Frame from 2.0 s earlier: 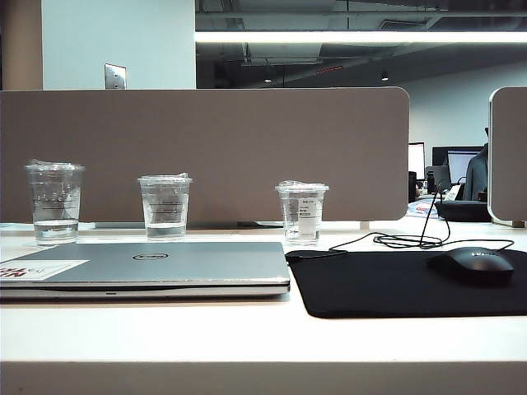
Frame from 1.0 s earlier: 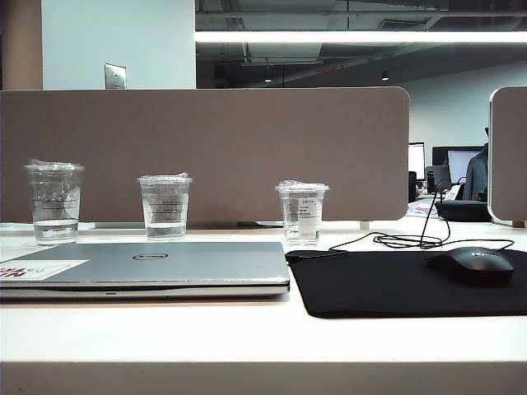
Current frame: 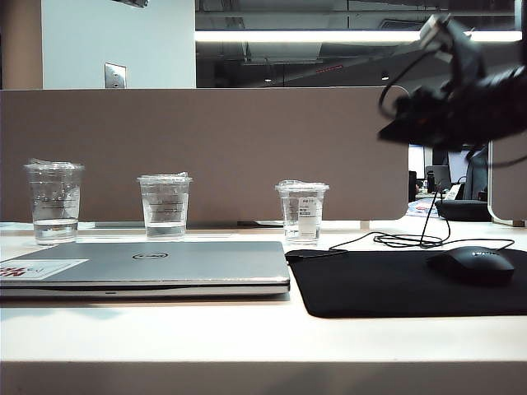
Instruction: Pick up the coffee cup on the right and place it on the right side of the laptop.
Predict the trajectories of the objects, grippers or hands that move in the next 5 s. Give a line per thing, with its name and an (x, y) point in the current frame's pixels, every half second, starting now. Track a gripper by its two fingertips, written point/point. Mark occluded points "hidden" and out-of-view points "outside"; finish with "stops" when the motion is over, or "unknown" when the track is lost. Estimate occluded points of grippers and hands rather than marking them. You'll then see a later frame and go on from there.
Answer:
clear lidded cup with white label: (302, 213) (302, 213) (302, 213) (302, 213) (301, 212) (300, 212) (300, 207) (307, 167) (320, 128) (334, 100) (347, 116)
robot's right gripper: (384, 135)/(389, 136) (330, 179)/(366, 185) (306, 201)/(338, 205) (288, 213)/(318, 215) (280, 219)/(311, 219) (279, 219)/(309, 218) (285, 217)/(304, 217) (287, 167)/(306, 168) (313, 122)/(332, 127) (317, 103)/(337, 112) (326, 120)/(348, 127)

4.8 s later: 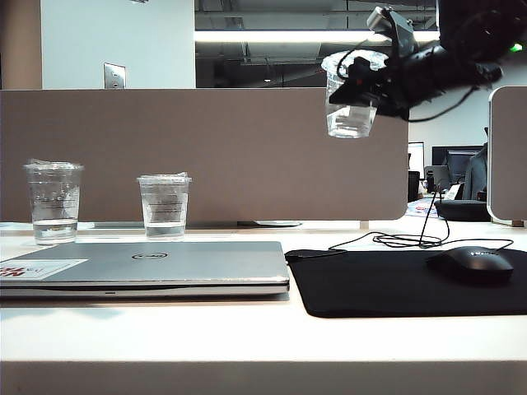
clear lidded cup with white label: (353, 93) (345, 146) (354, 183) (357, 207) (357, 219) (354, 219) (353, 226) stops
robot's right gripper: (332, 98)/(353, 105) (319, 159)/(343, 165) (331, 194)/(357, 200) (334, 223)/(360, 228) (332, 226)/(358, 231) (322, 226)/(361, 233) (335, 237)/(378, 245) (357, 213)/(401, 224) (433, 113)/(433, 113) (507, 90)/(507, 90) outside

